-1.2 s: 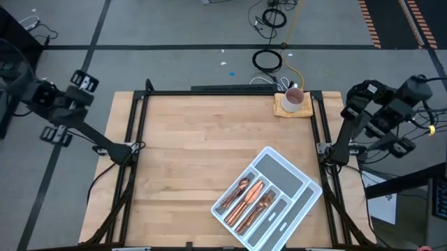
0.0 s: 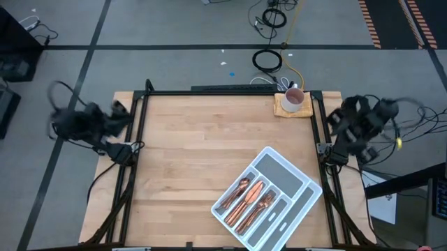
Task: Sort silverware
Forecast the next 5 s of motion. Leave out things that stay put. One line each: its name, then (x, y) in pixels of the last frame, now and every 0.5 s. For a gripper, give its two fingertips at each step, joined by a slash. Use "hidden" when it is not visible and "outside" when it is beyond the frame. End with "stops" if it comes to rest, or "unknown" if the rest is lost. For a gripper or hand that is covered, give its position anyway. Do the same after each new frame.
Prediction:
robot's left gripper: (134, 114)/(132, 119) (160, 132)/(159, 136) (169, 136)/(169, 139) (167, 136)/(167, 139) (159, 130)/(158, 133) (159, 139)/(157, 143) (169, 143)/(169, 147) (166, 134)/(166, 138) (162, 120)/(164, 123) (171, 128)/(172, 131) (168, 126)/(169, 130)
robot's right gripper: (341, 144)/(332, 134) (319, 167)/(312, 158) (301, 157)/(298, 149) (307, 167)/(302, 158) (337, 151)/(330, 141) (338, 180)/(329, 170) (321, 192)/(313, 183) (306, 171)/(303, 160) (289, 150)/(288, 141) (283, 160)/(281, 151) (289, 174)/(285, 165)

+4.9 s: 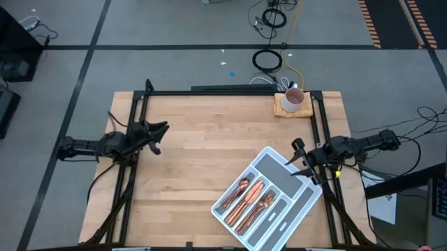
robot's left gripper: (168, 123)/(170, 126) (169, 166)/(166, 171) (175, 153)/(174, 158) stops
robot's right gripper: (290, 175)/(285, 166) (288, 172)/(284, 163) (286, 174)/(281, 165) (285, 173)/(281, 164) (285, 173)/(281, 164) (306, 192)/(297, 185) stops

